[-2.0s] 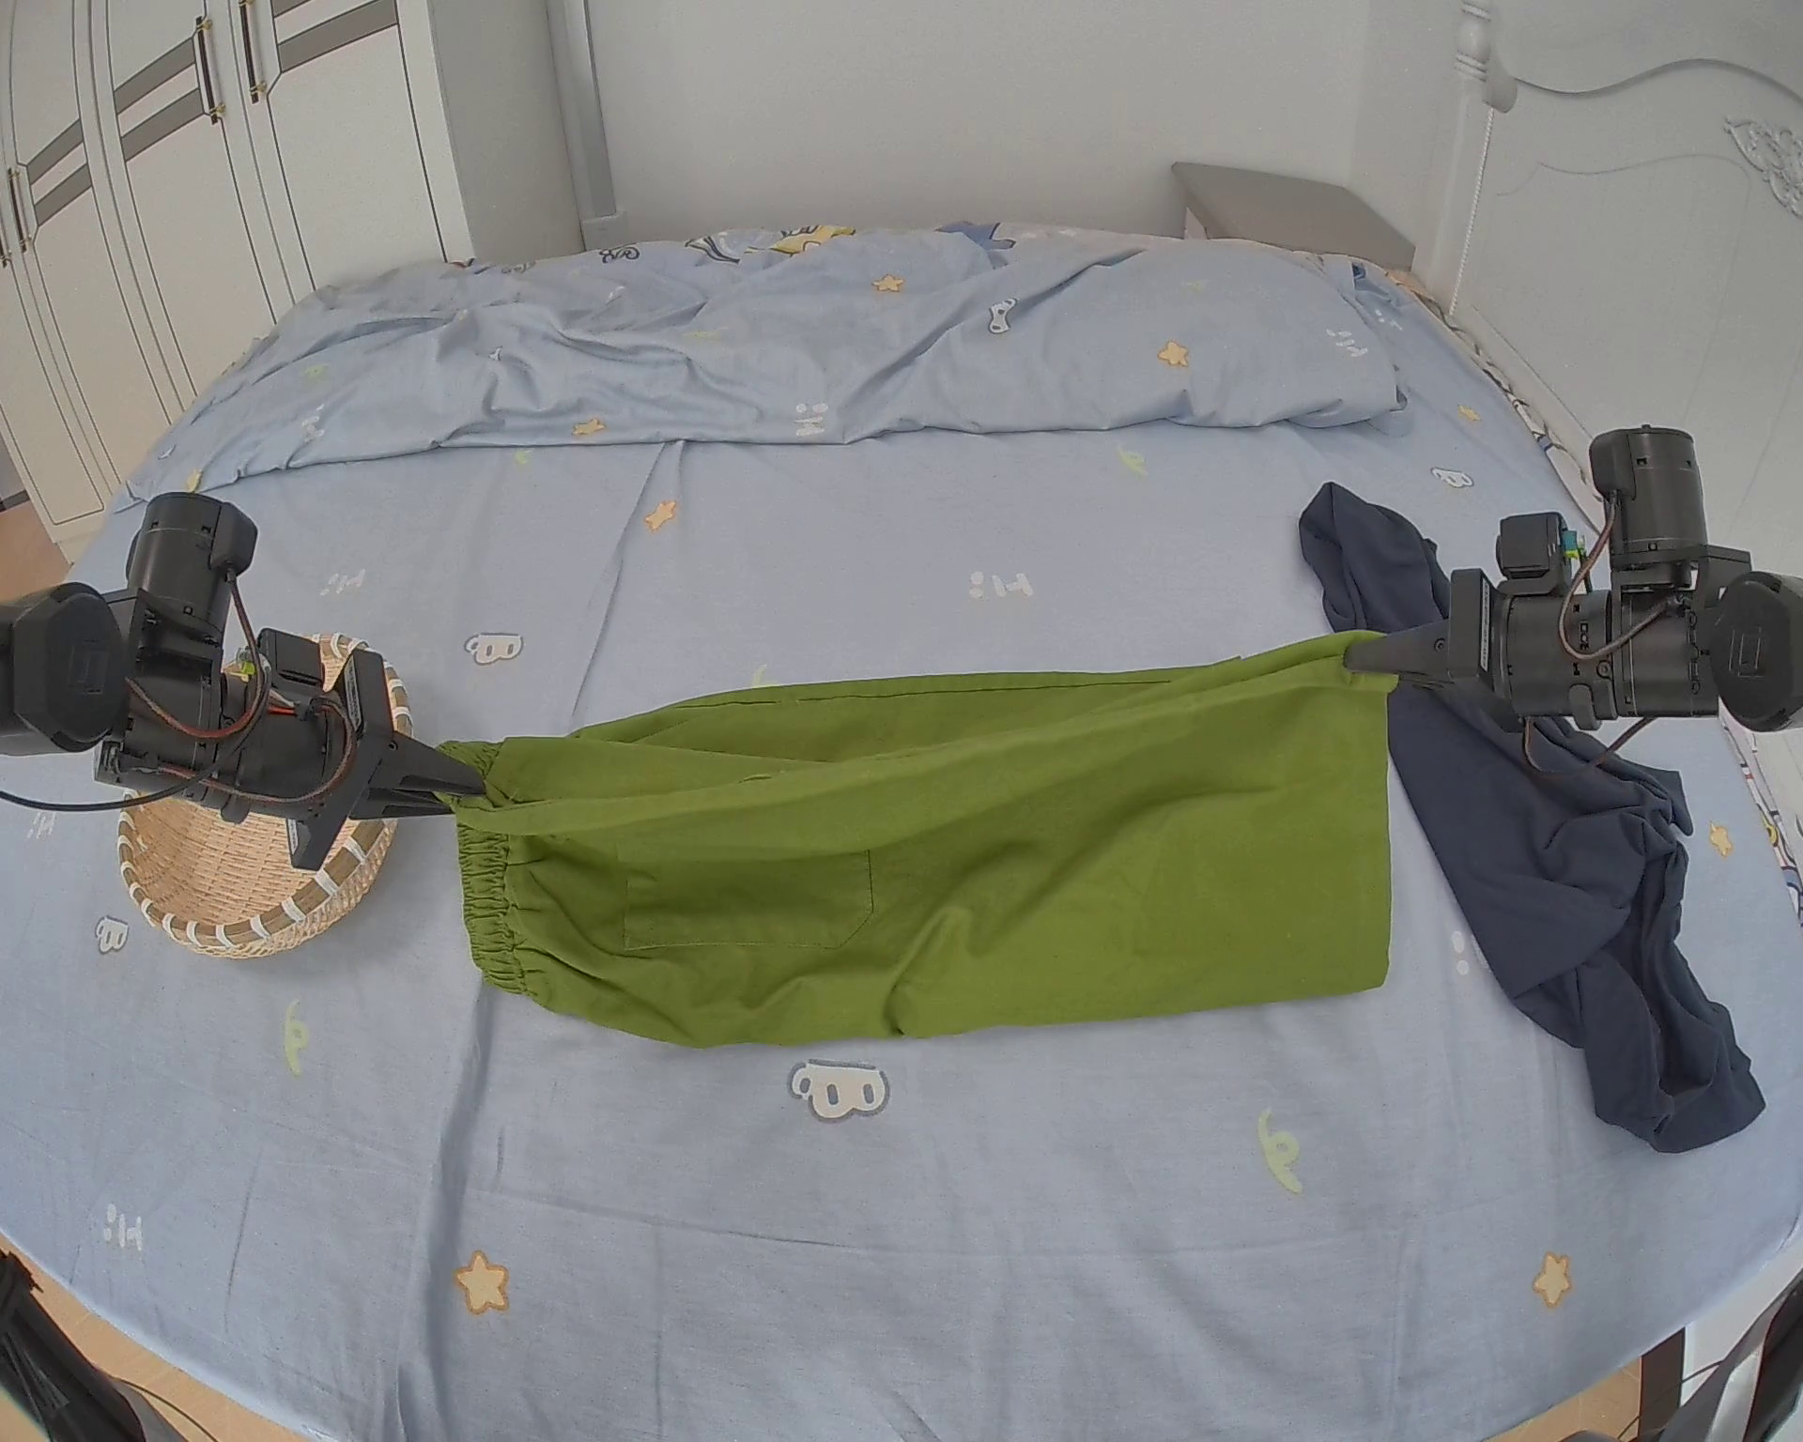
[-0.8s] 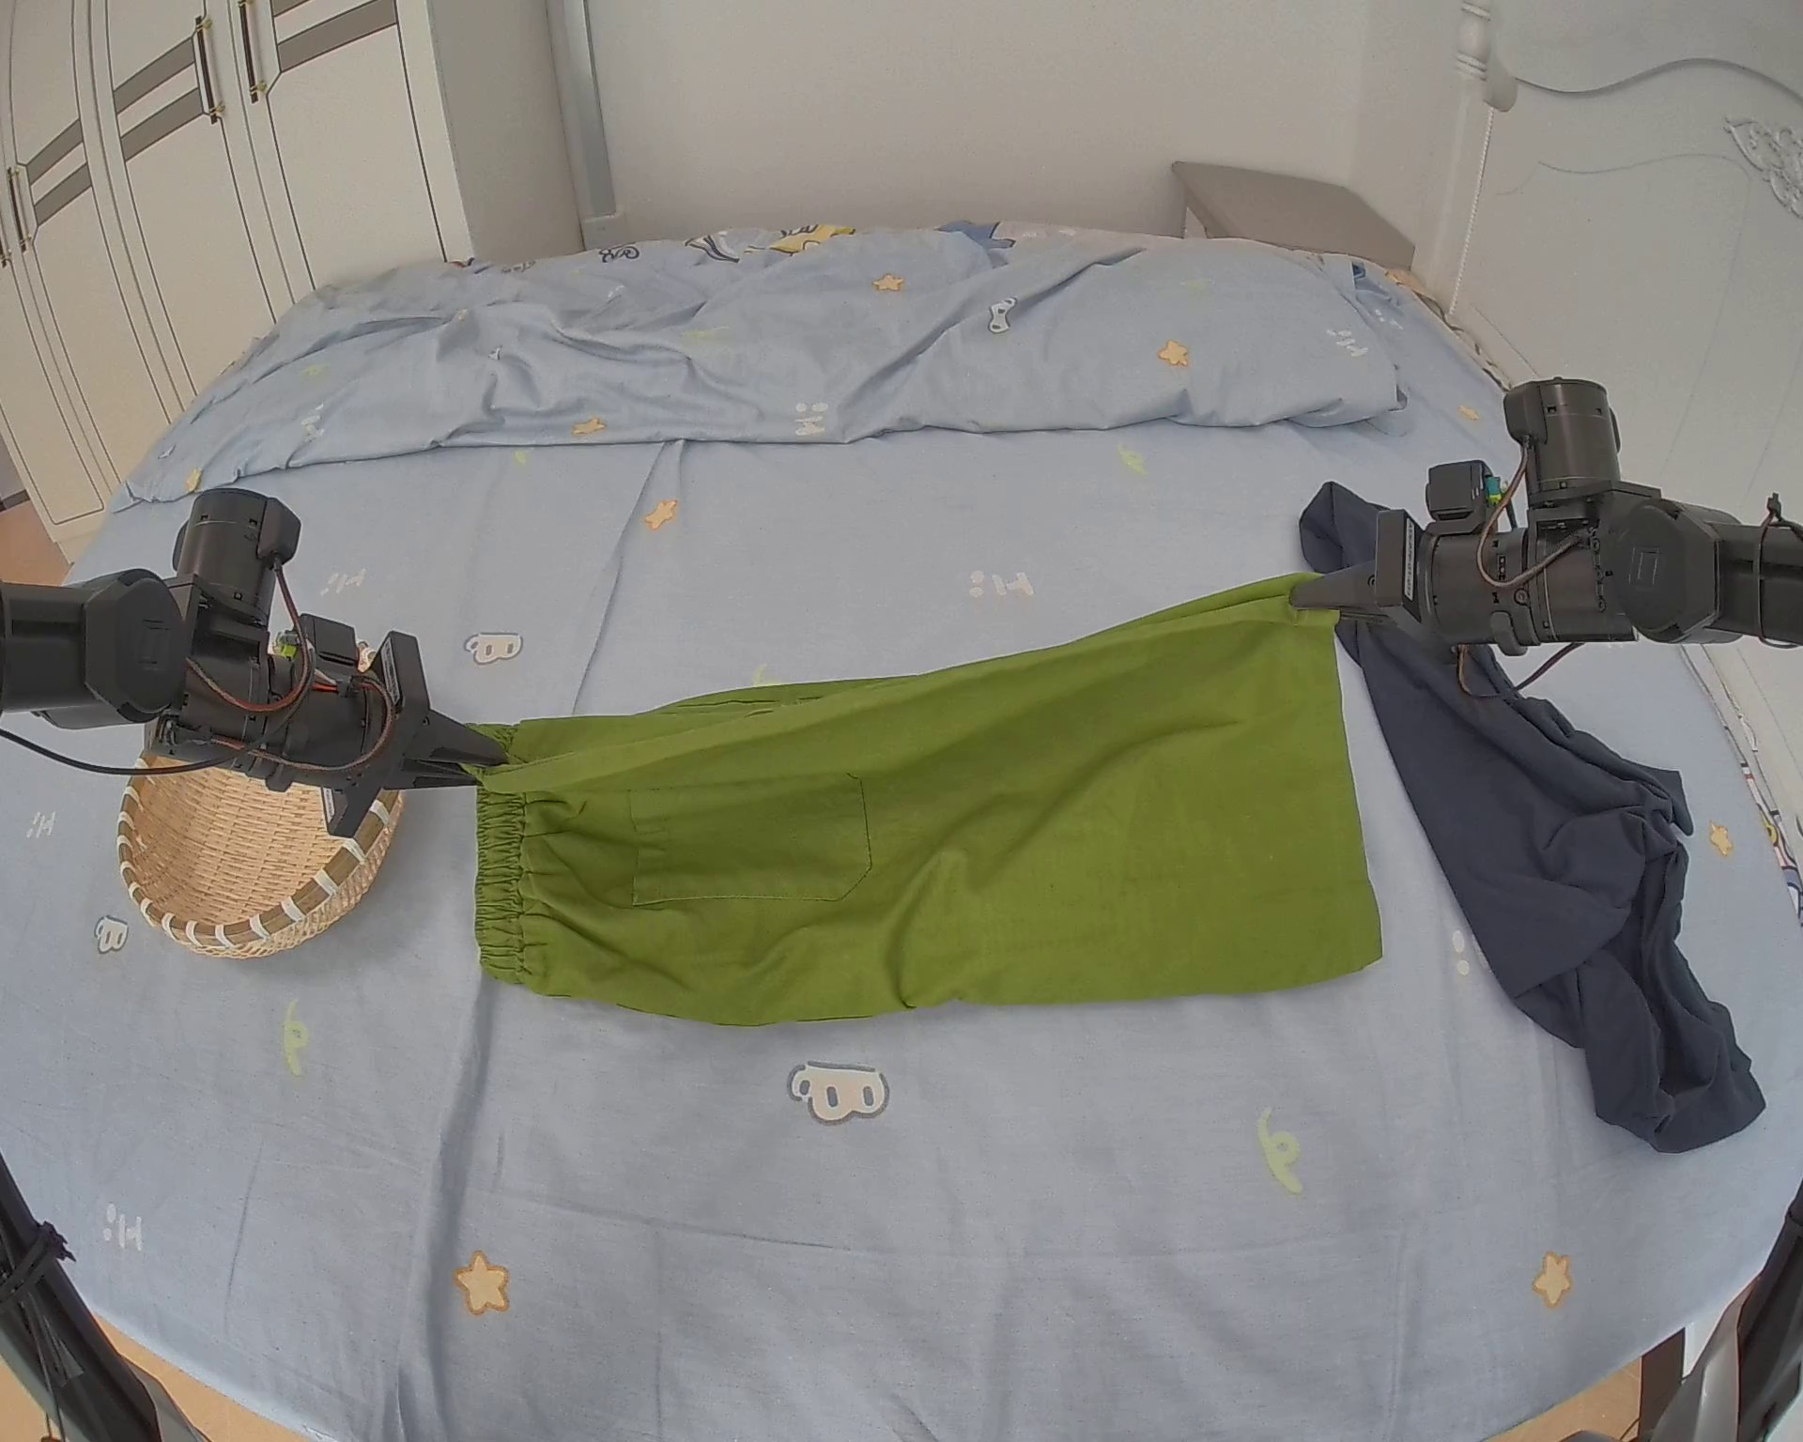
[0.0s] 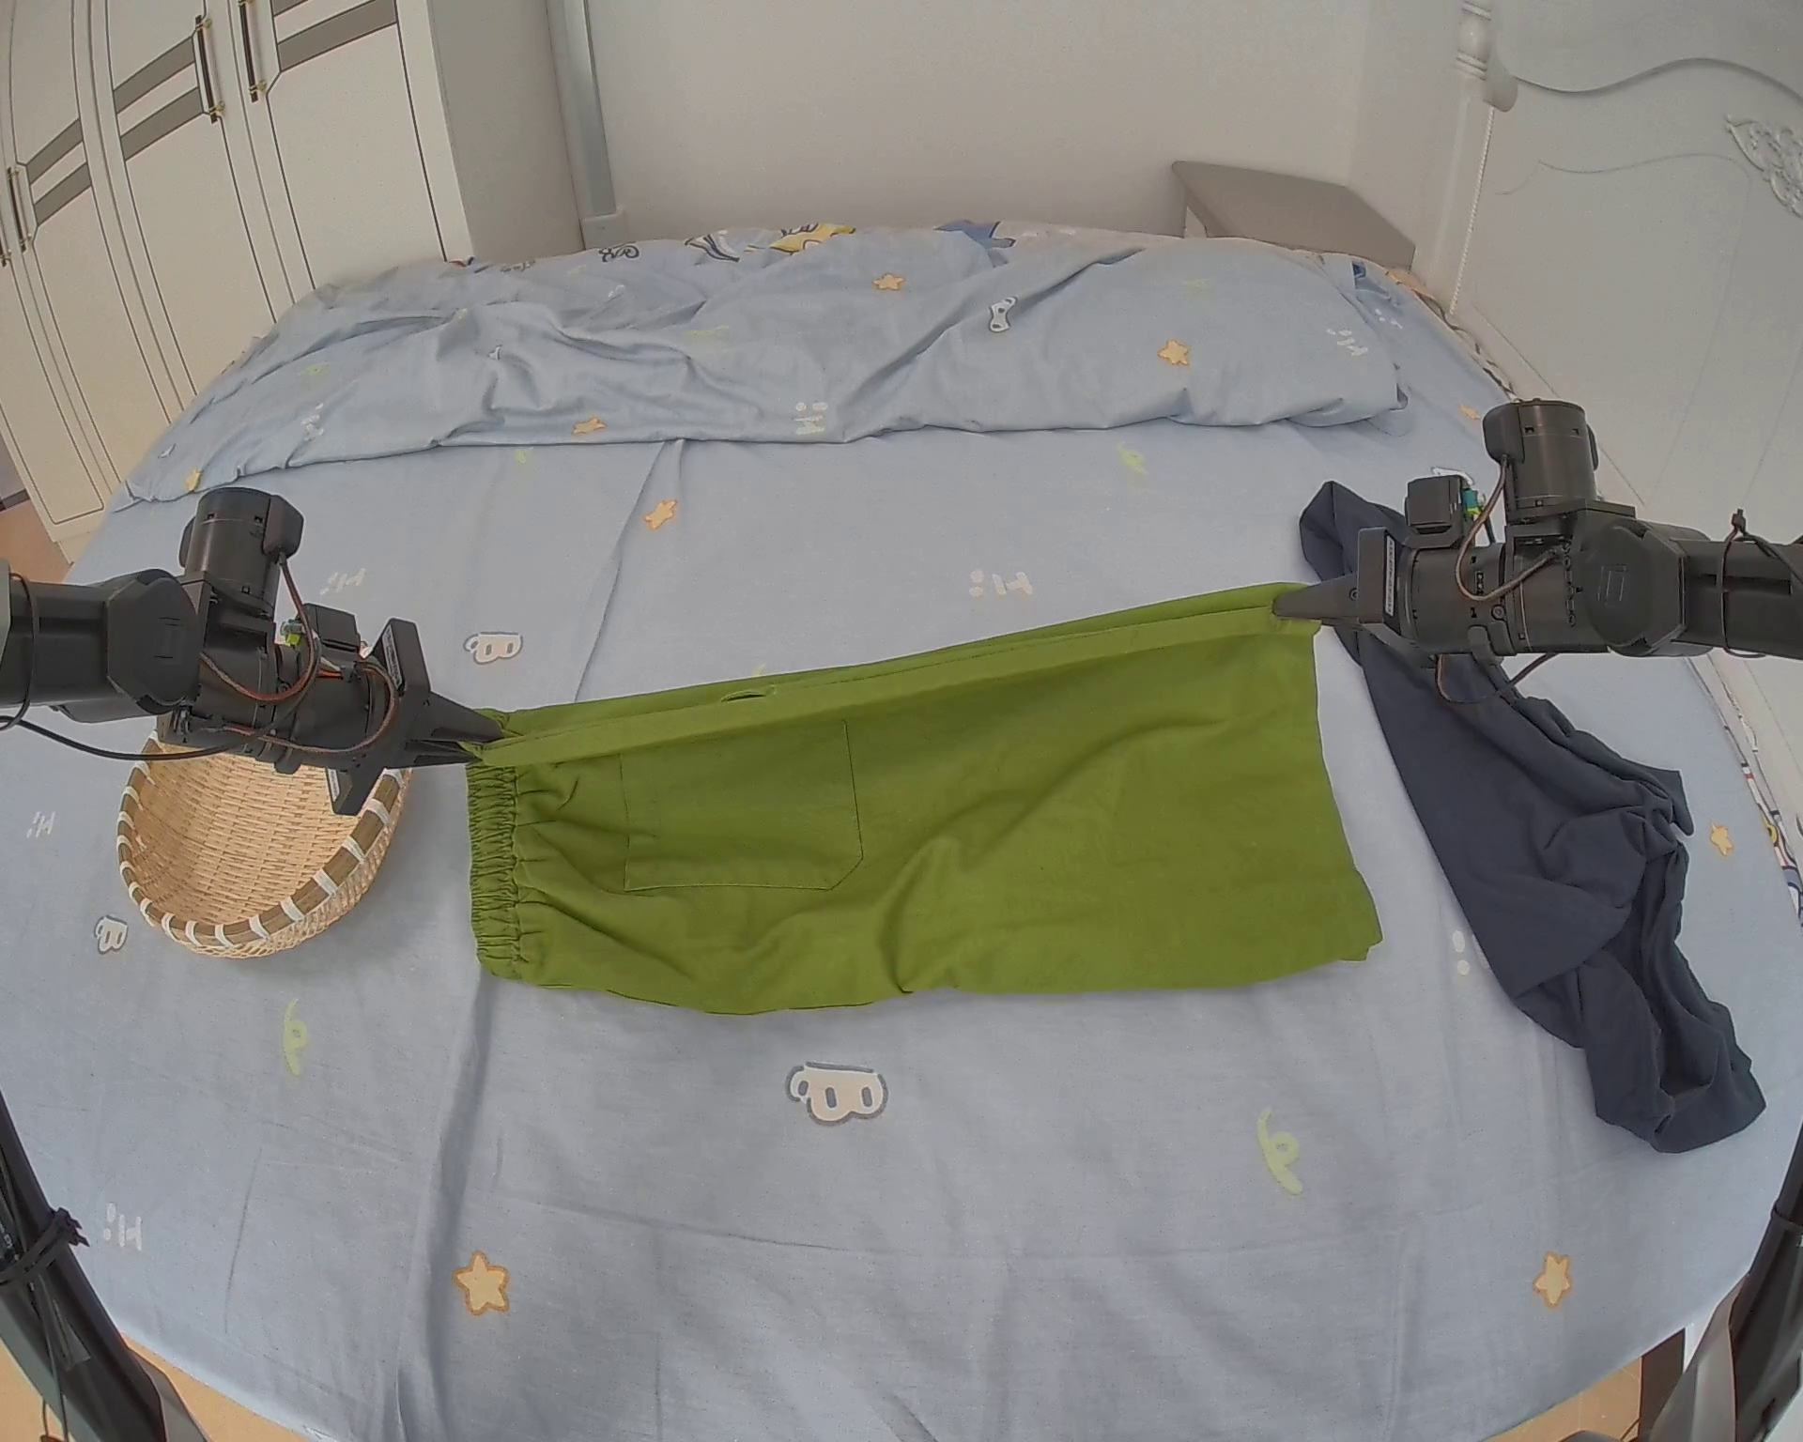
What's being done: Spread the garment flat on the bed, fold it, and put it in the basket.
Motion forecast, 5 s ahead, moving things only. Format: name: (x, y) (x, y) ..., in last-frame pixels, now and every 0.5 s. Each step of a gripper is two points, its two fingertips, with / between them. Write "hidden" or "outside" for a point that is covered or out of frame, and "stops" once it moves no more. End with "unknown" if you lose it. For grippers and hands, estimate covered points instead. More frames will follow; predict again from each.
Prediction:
robot's left gripper: (477, 739)/(485, 728) (481, 756)/(522, 702) (486, 770)/(557, 675) (556, 653)/(613, 549) (568, 614)/(618, 505) (627, 692)/(696, 586) (726, 752)/(812, 669) (710, 649)/(776, 547) (724, 673)/(788, 576) (670, 673)/(736, 568) (472, 770)/(526, 673)
robot's right gripper: (1281, 611)/(1287, 614) (1264, 639)/(1279, 647) (1229, 653)/(1302, 689) (1245, 686)/(1314, 722) (1306, 648)/(1370, 690) (1348, 670)/(1403, 705) (1367, 663)/(1419, 697) (1365, 665)/(1418, 697) (1364, 670)/(1417, 701) (1362, 677)/(1414, 706) (1353, 689)/(1405, 716)

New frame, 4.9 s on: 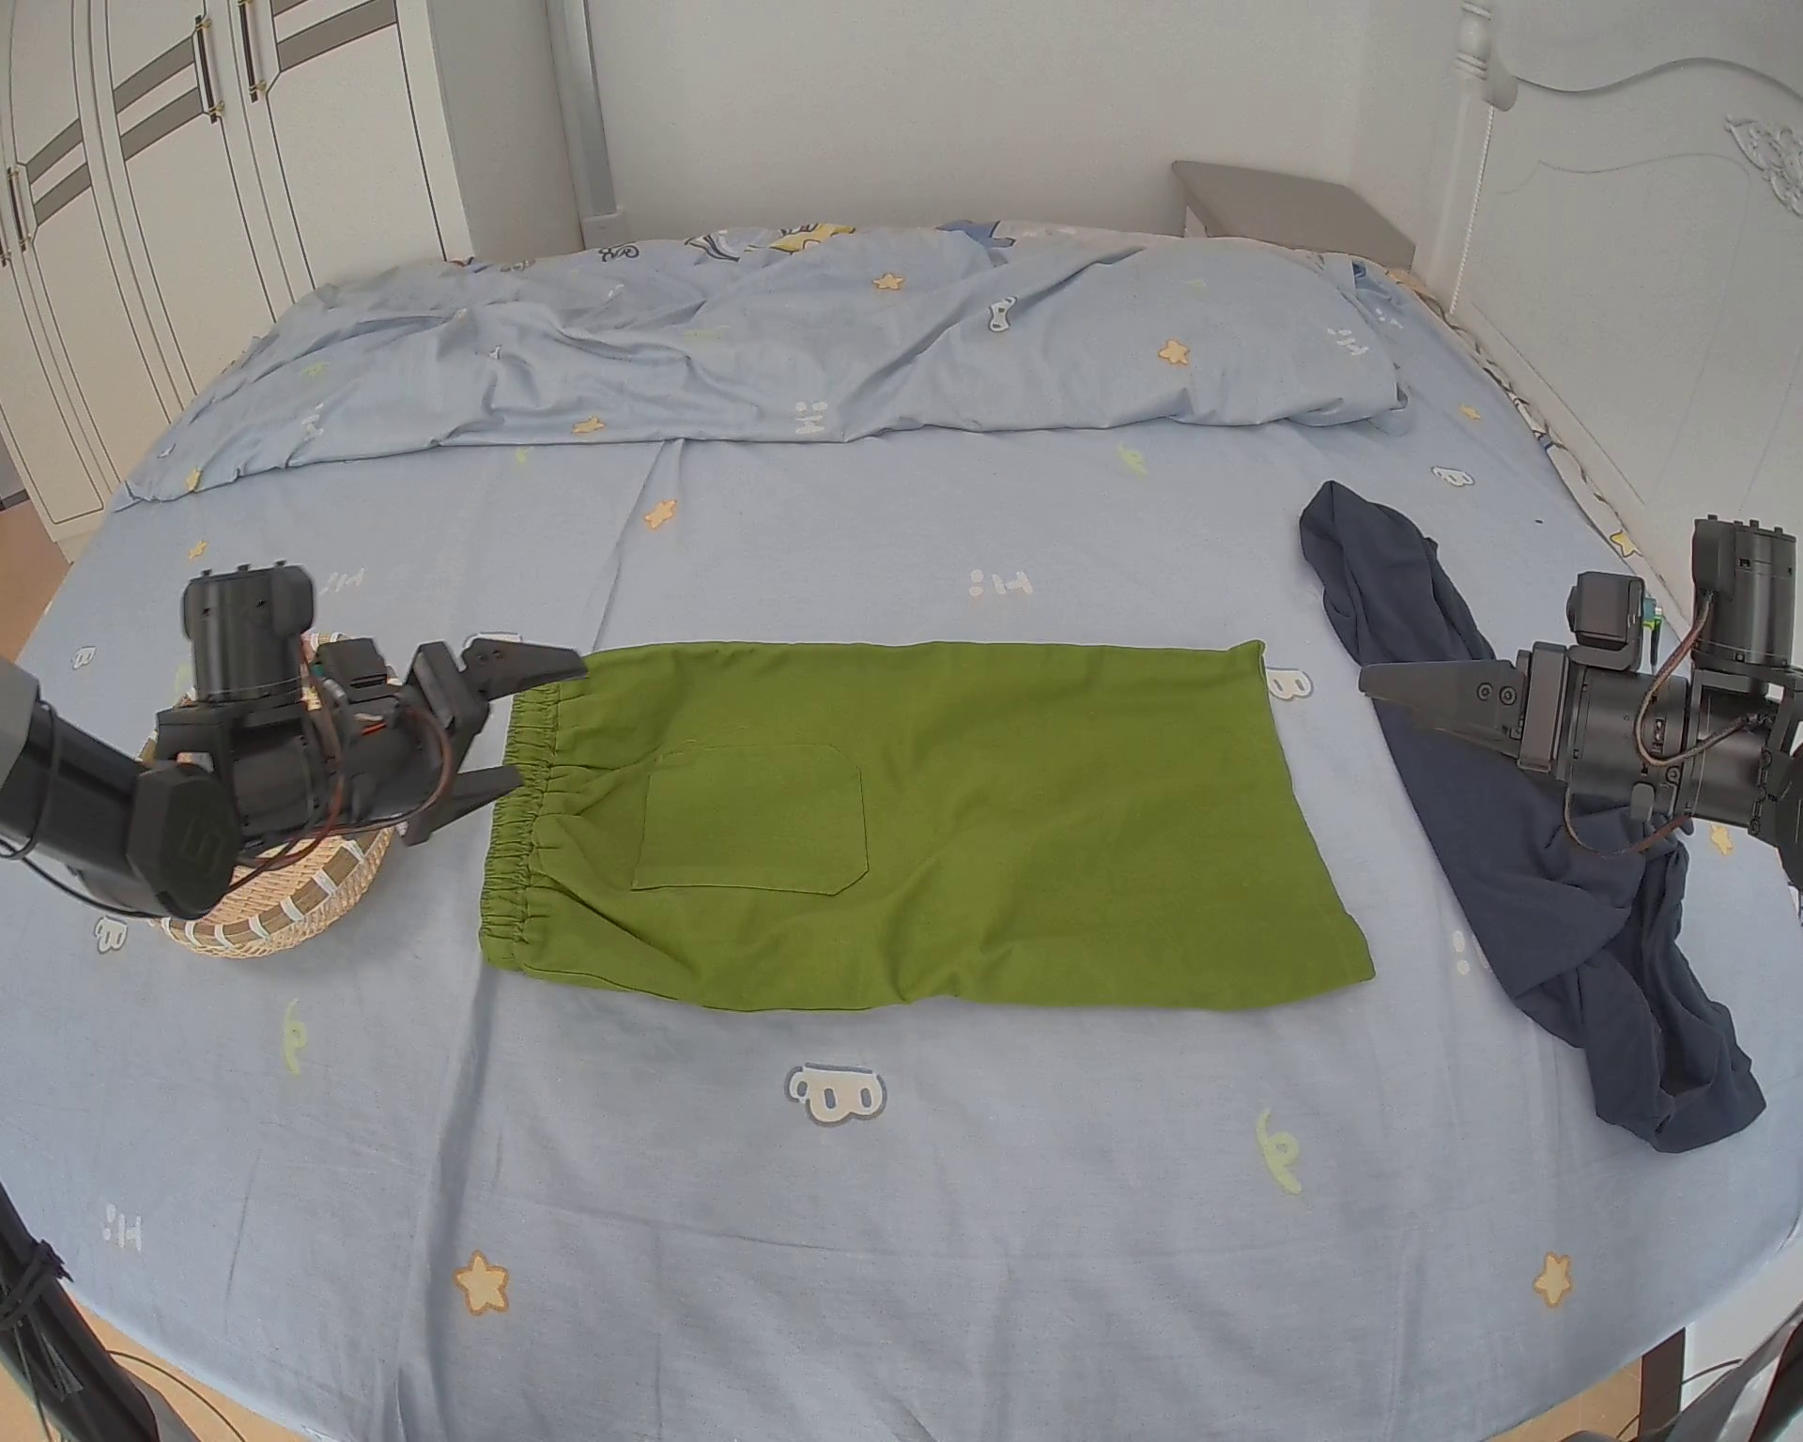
robot's left gripper: (509, 762)/(567, 657) (464, 818)/(516, 734) (489, 864)/(541, 788) (499, 856)/(554, 779) (503, 851)/(558, 776) (510, 867)/(570, 799) (502, 879)/(572, 821) (526, 884)/(596, 825) (561, 860)/(597, 827) (565, 830)/(575, 819) (555, 809)/(565, 798)
robot's right gripper: (1356, 685)/(1408, 713) (1342, 699)/(1395, 724) (1338, 704)/(1391, 728) (1337, 707)/(1390, 731) (1332, 714)/(1385, 736) (1331, 711)/(1384, 732) (1325, 719)/(1378, 738) (1319, 722)/(1372, 741) (1322, 716)/(1375, 737) (1305, 783)/(1370, 808) (1272, 870)/(1338, 885)

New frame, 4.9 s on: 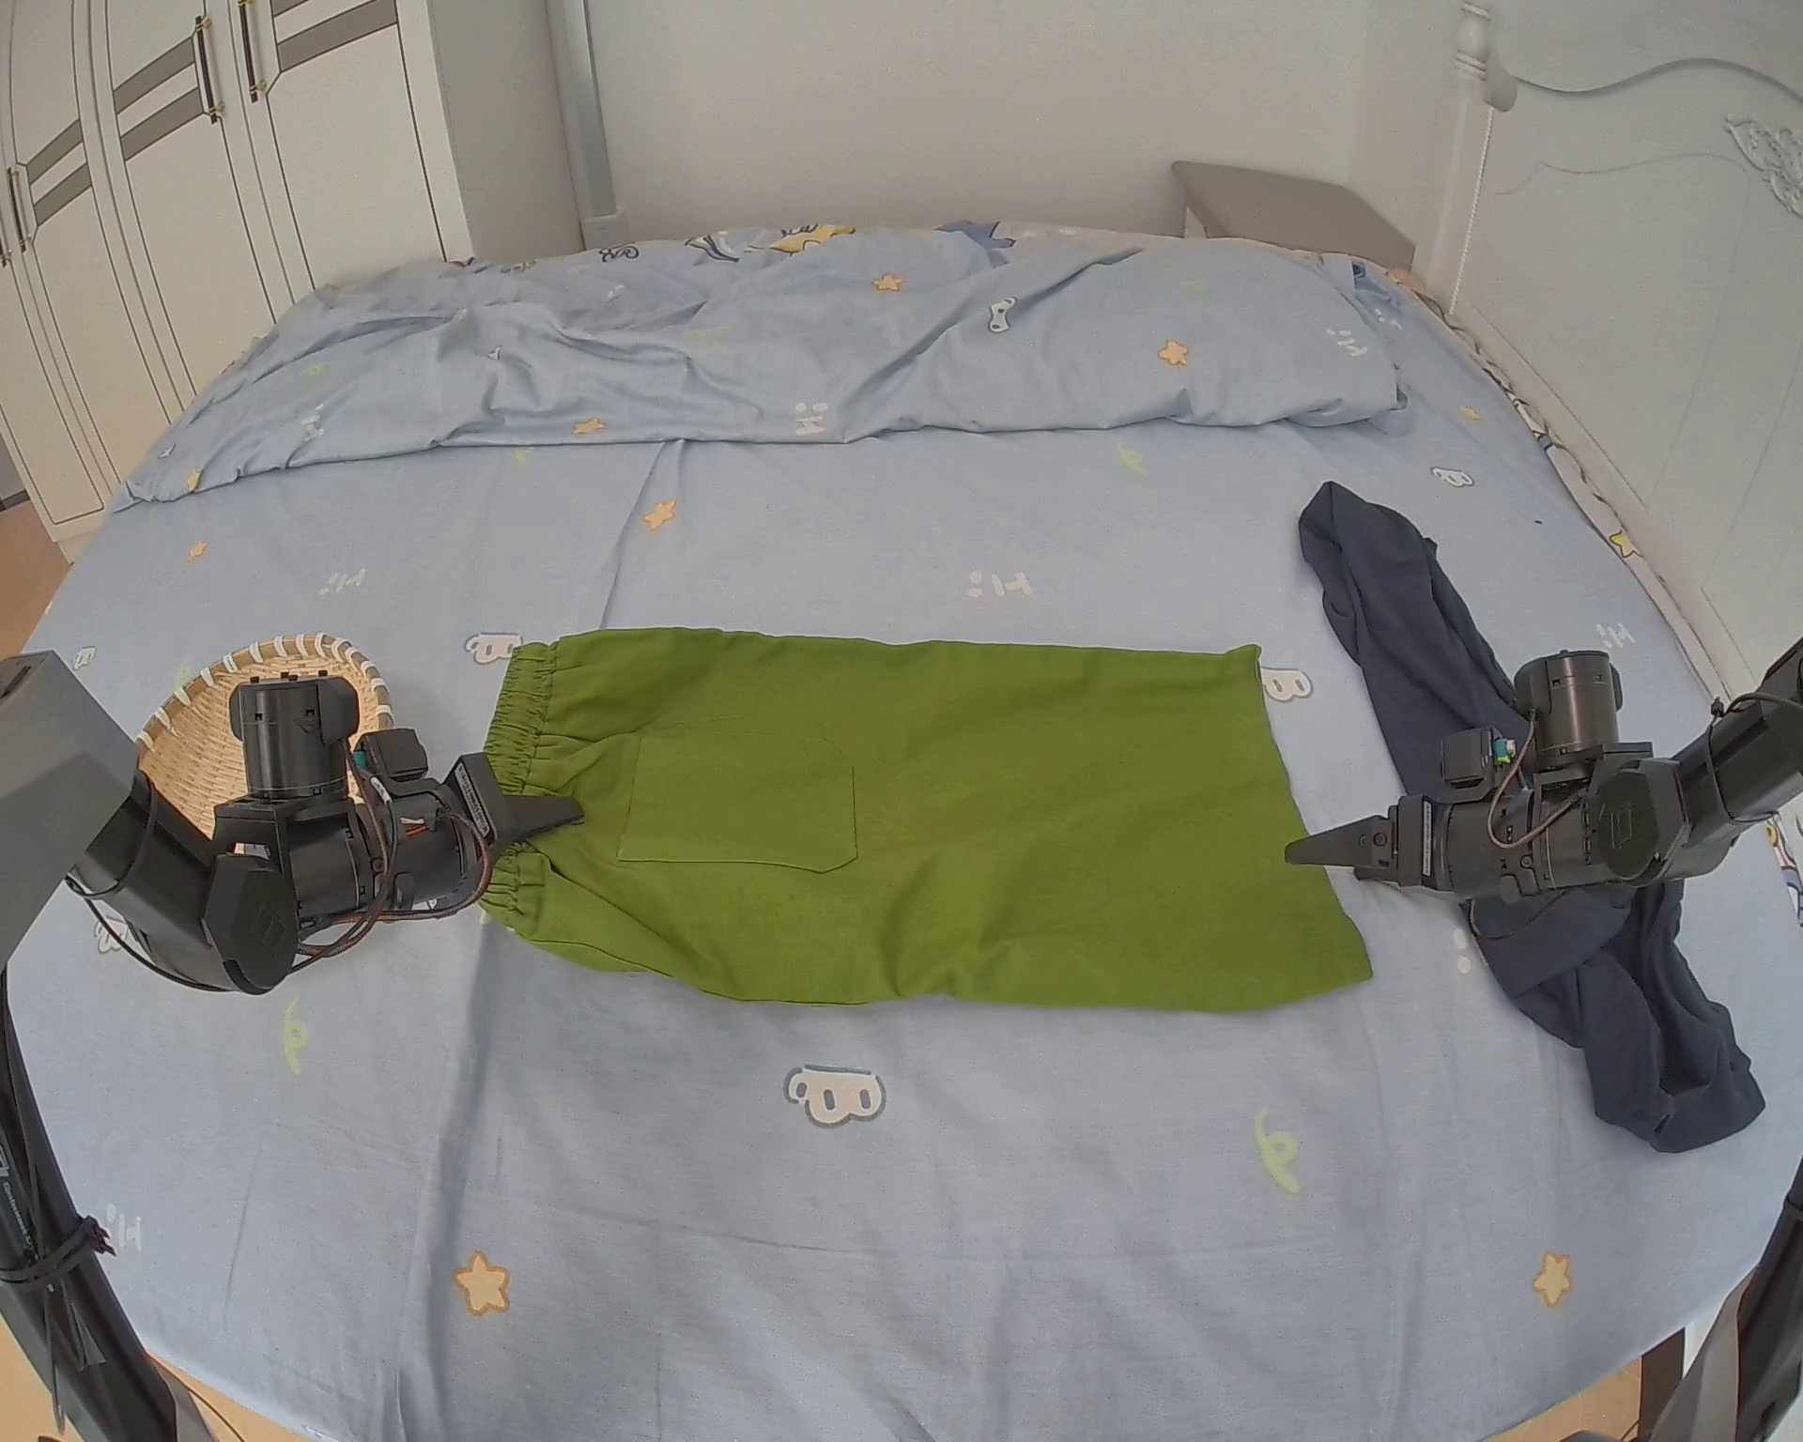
green shorts: (910, 817) (910, 819) (910, 820) (914, 845) (925, 910) (937, 974) (935, 1063) (926, 1168) (860, 1203) (769, 1160) (783, 1144)
robot's left gripper: (555, 811)/(565, 800) (558, 808)/(568, 798) (558, 808)/(568, 797) (560, 809)/(569, 797) (560, 817)/(570, 806) (530, 934)/(542, 923) (496, 1156)/(509, 1149) (491, 1200)/(503, 1196) (441, 1201)/(454, 1197) (325, 1061)/(343, 1062) (413, 992)/(437, 994)
robot's right gripper: (1280, 860)/(1346, 877) (1221, 904)/(1286, 915) (1195, 908)/(1255, 926) (1262, 898)/(1268, 902) (1295, 868)/(1299, 872) (1350, 904)/(1354, 908) (1373, 1141)/(1377, 1142) (1359, 1231)/(1380, 1228) (1411, 1080)/(1447, 1088) (1476, 888)/(1494, 907) (1523, 852)/(1526, 867)

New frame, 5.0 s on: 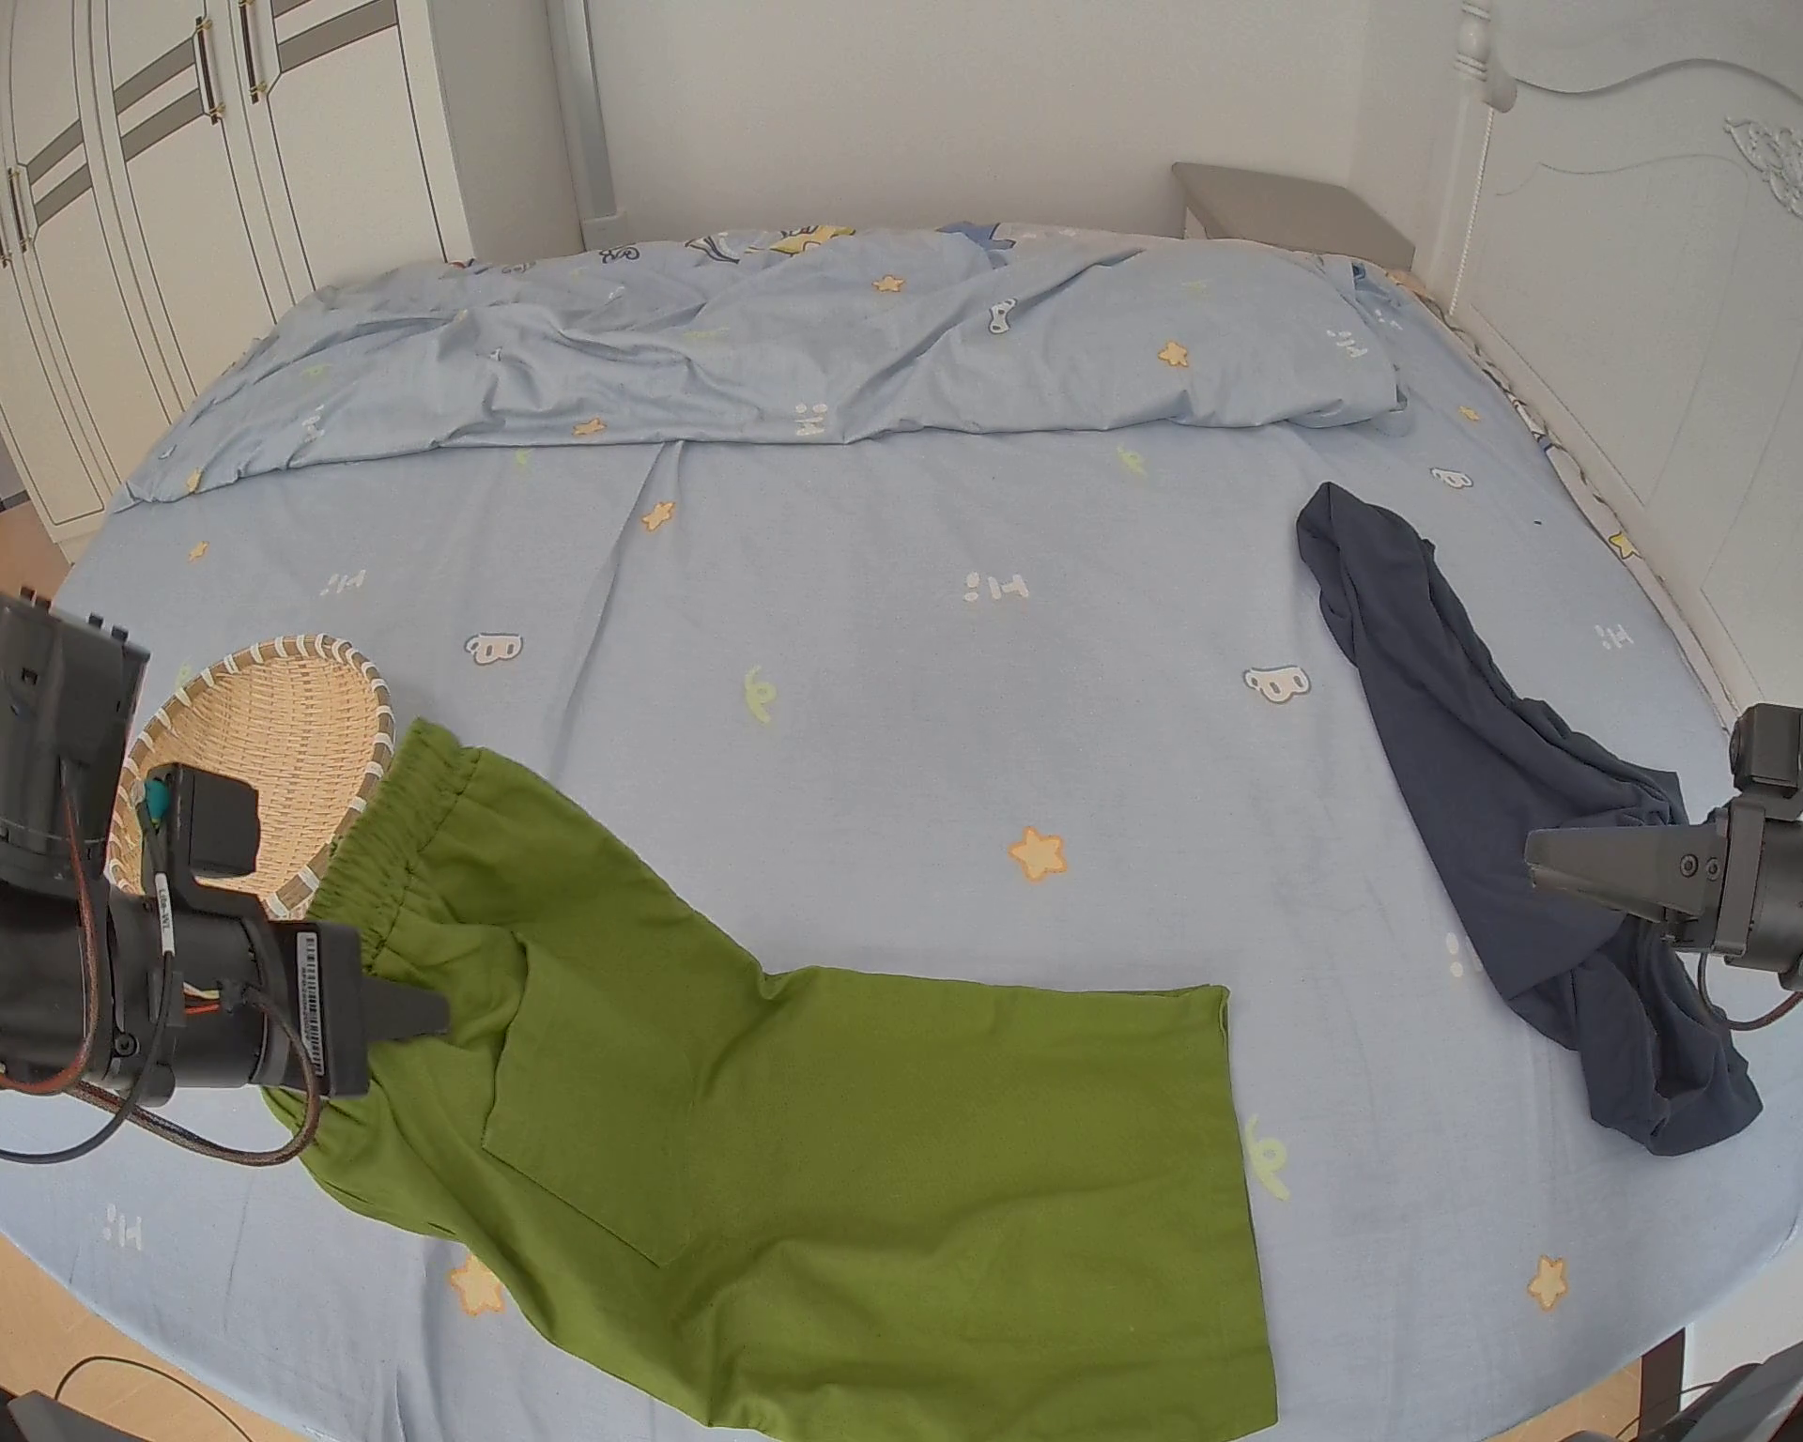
green shorts: (783, 1144) (927, 1163) (989, 1183) (1006, 1191) (1007, 1204) (1006, 1211) (1006, 1211) (1006, 1211) (1009, 1213) (1005, 1212) (922, 1204)
robot's left gripper: (413, 992)/(437, 994) (747, 1085)/(782, 1093) (976, 1159)/(1015, 1167) (1119, 1148)/(1157, 1153) (1068, 1170)/(1295, 1197) (1030, 1095)/(1242, 1067) (734, 1170)/(850, 1143) (744, 1209)/(850, 1192) (844, 1220)/(951, 1222) (893, 1254)/(934, 1256) (811, 1241)/(825, 1238)
robot's right gripper: (1523, 852)/(1526, 867) (1533, 854)/(1532, 865) (1529, 864)/(1528, 873) (1520, 877)/(1519, 884) (1515, 880)/(1515, 888) (1514, 886)/(1513, 892) (1535, 915)/(1521, 908) (1568, 926)/(1541, 908) (1563, 939)/(1535, 917) stops

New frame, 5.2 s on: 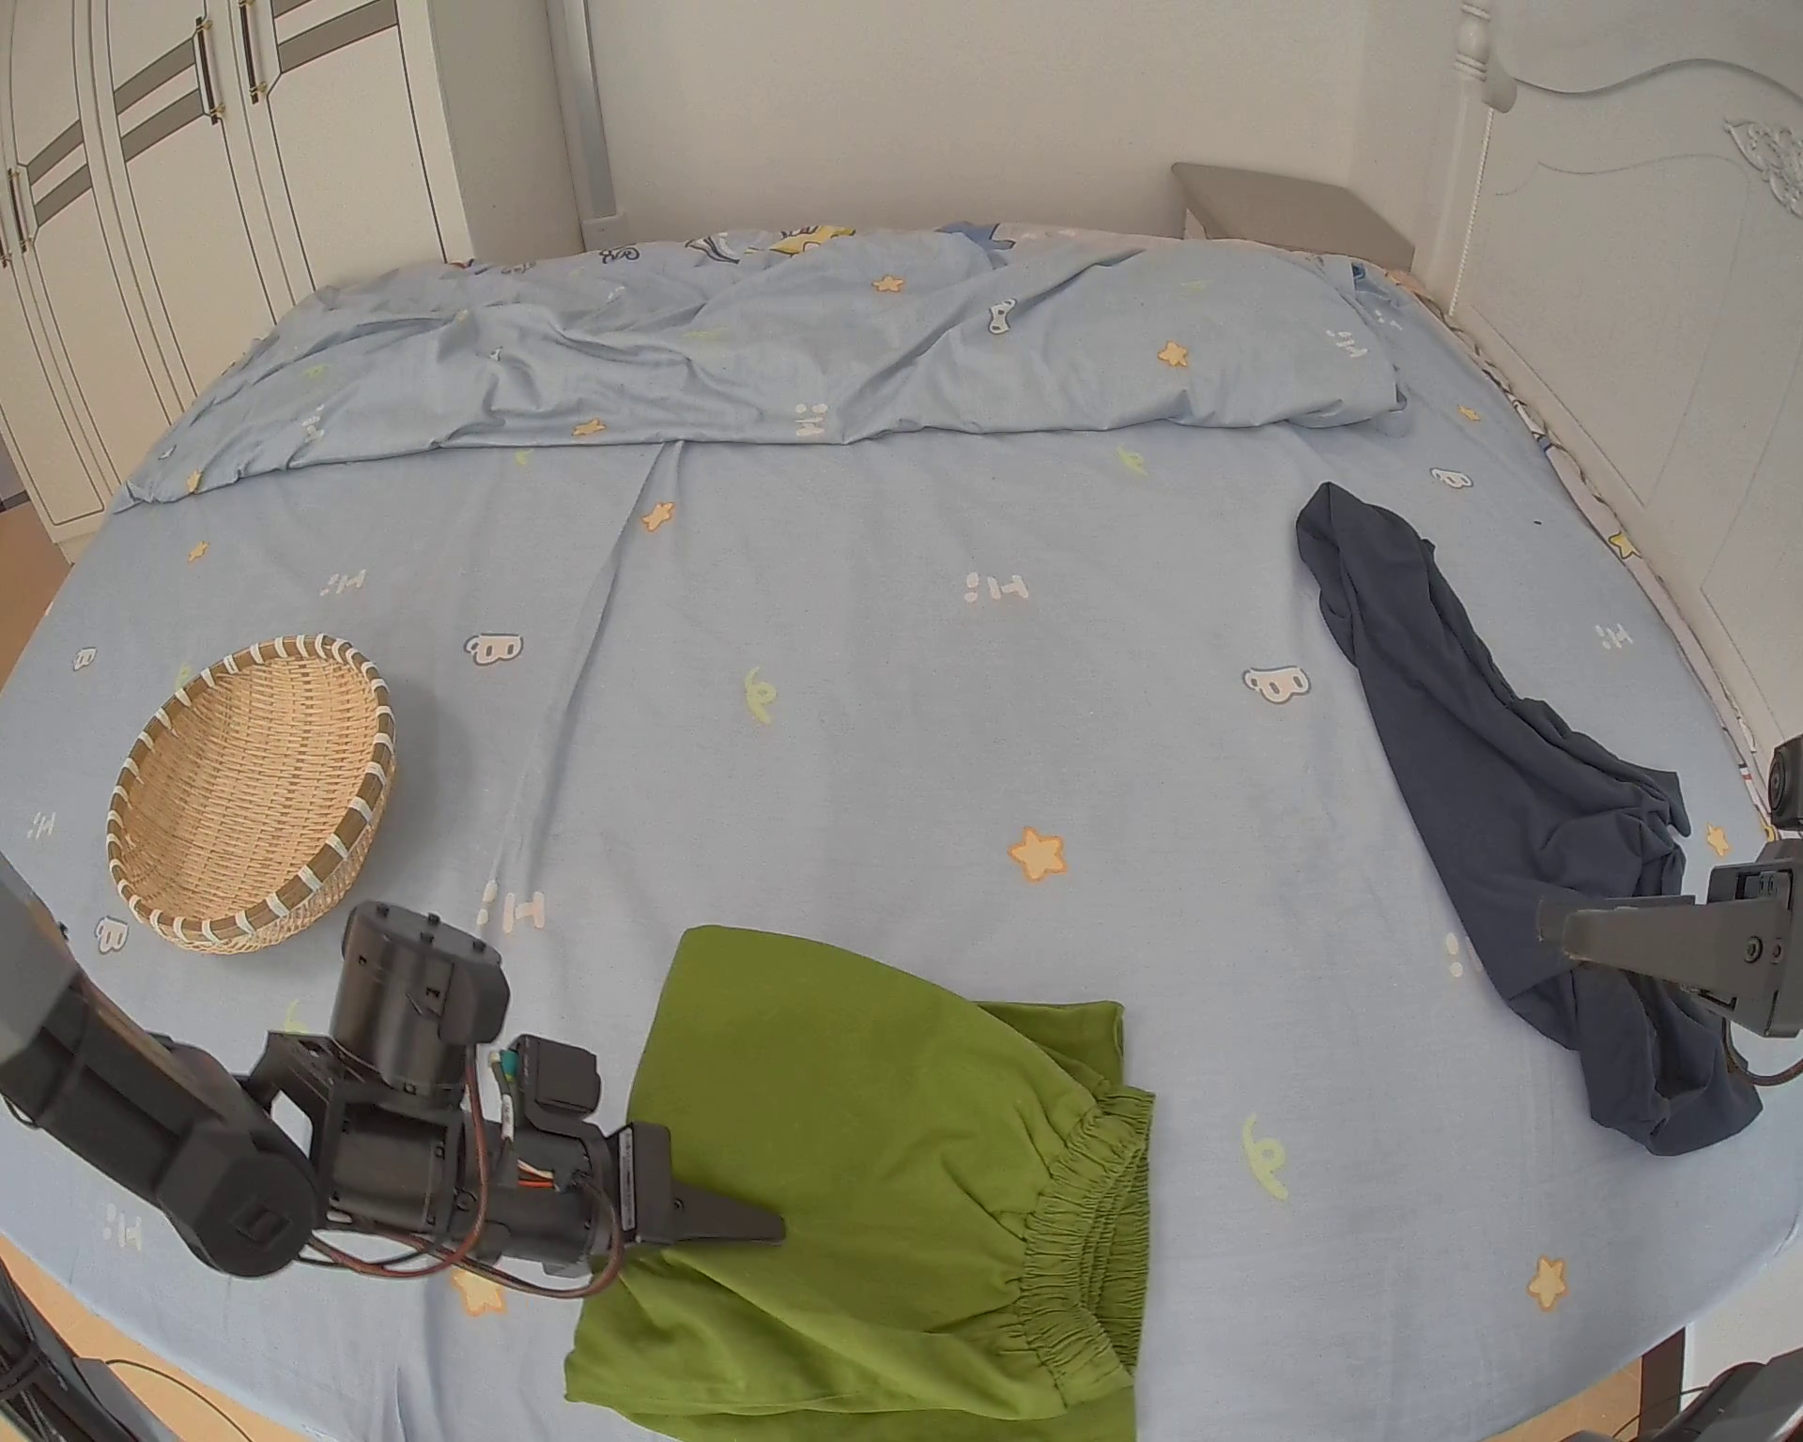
green shorts: (870, 1200) (761, 1115) (752, 1098) (749, 1037) (743, 970) (716, 865) (656, 717) (556, 649) (469, 702) (470, 780) (470, 780)
robot's left gripper: (760, 1221)/(774, 1216) (682, 1082)/(696, 1075) (674, 1064)/(688, 1057) (676, 1061)/(690, 1055) (713, 911)/(728, 913) (680, 783)/(695, 786) (611, 609)/(625, 610) (450, 516)/(461, 514) (396, 612)/(407, 609) (383, 784)/(394, 779) (368, 817)/(430, 788)

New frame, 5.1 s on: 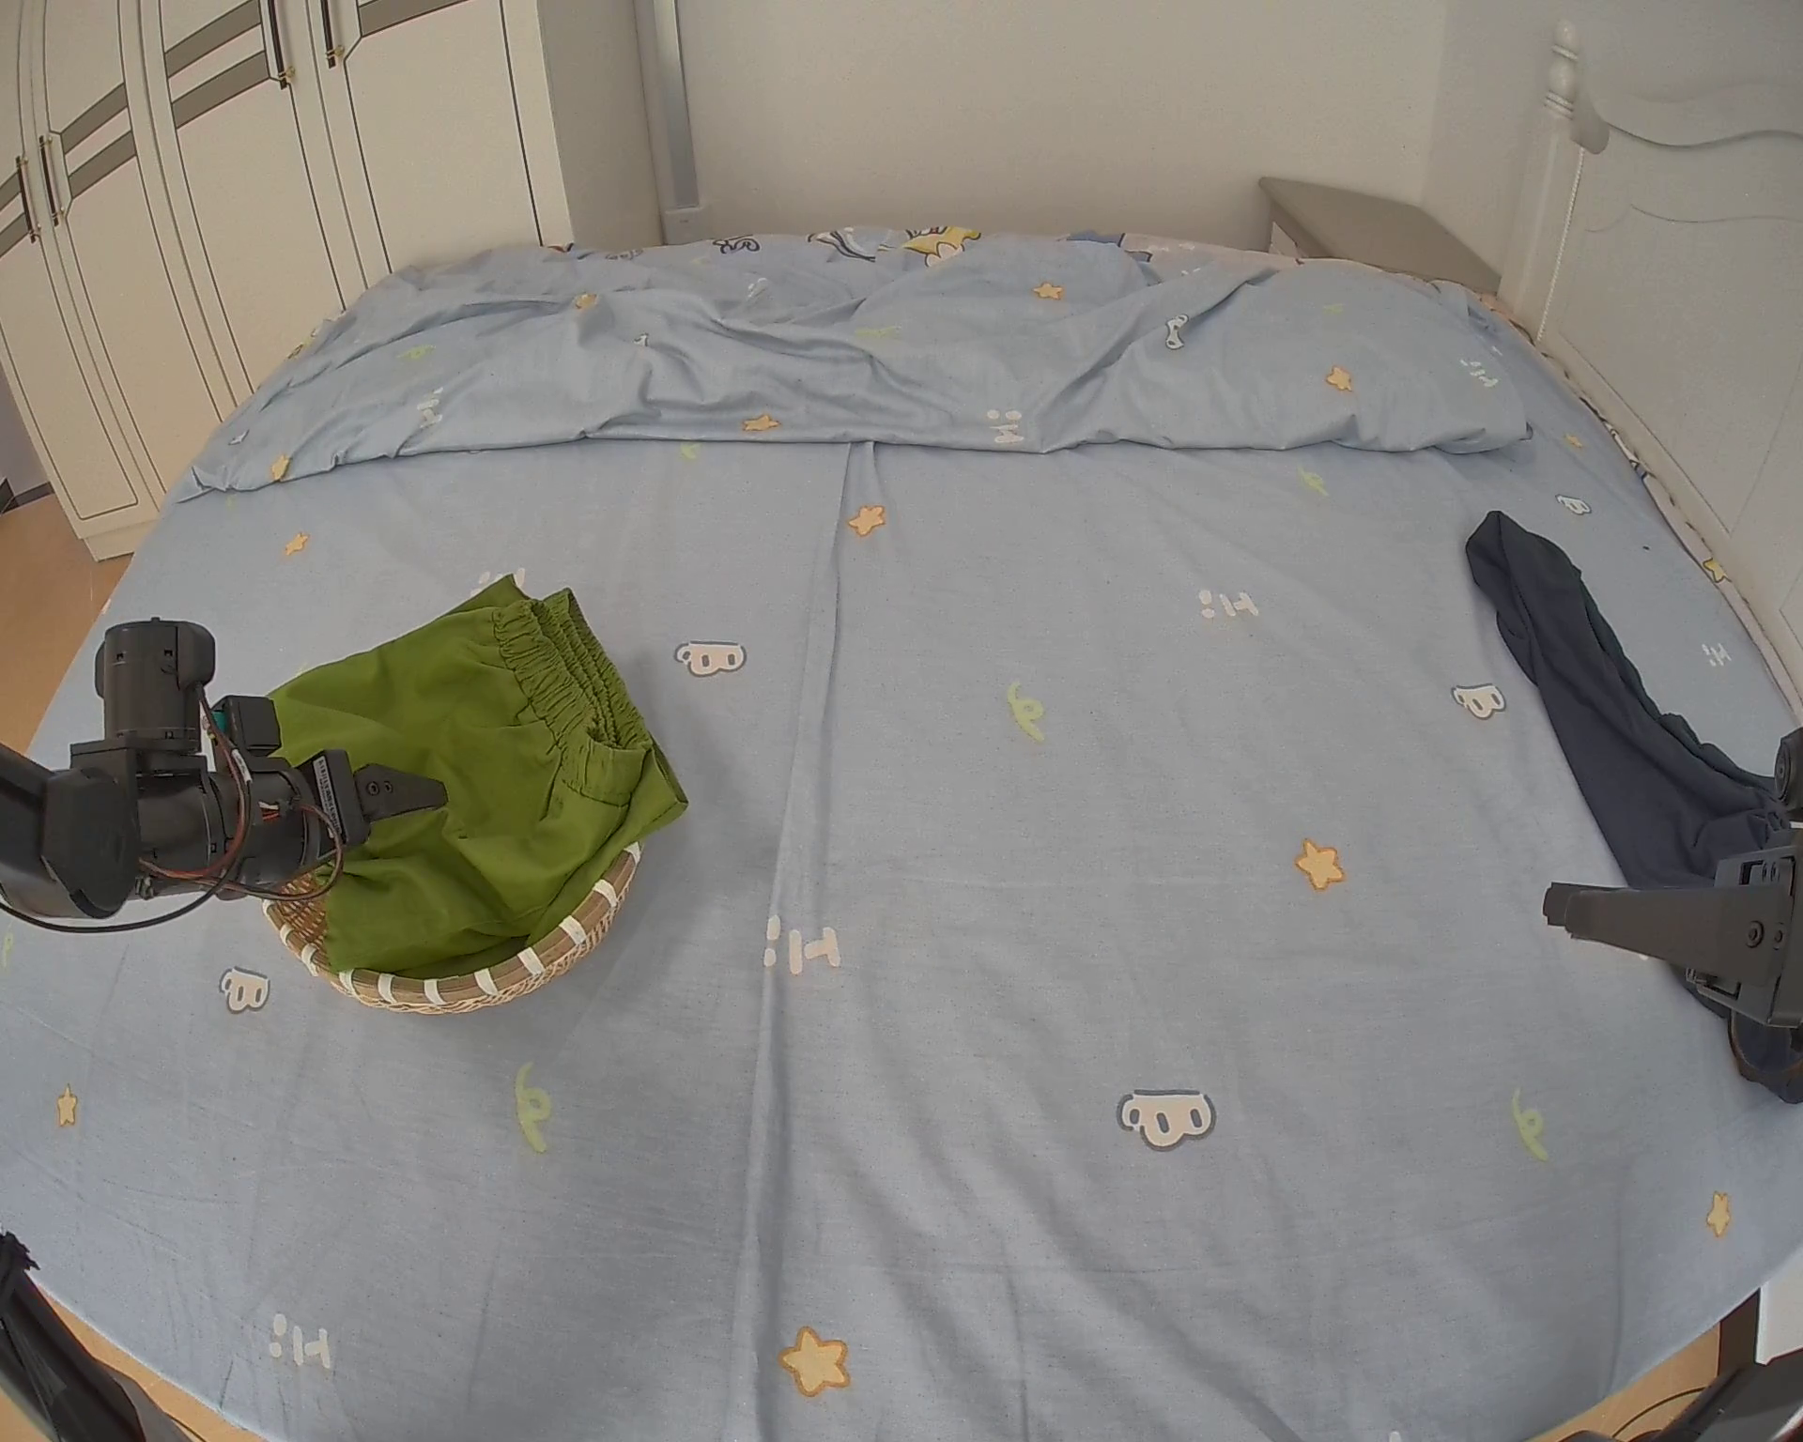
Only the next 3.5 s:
robot's left gripper: (349, 828)/(434, 786) (207, 766)/(313, 712) (92, 935)/(192, 925) (125, 1242)/(233, 1282) (86, 1207)/(220, 1273) (78, 1208)/(201, 1272) stops
robot's right gripper: (1564, 919)/(1541, 904) (1564, 944)/(1542, 919) (1693, 1193)/(1670, 1047) (1604, 1436)/(1641, 1287) (1643, 1302)/(1711, 1217) (1735, 1171)/outside (1681, 1225)/(1781, 1152) (1700, 1202)/(1794, 1141)

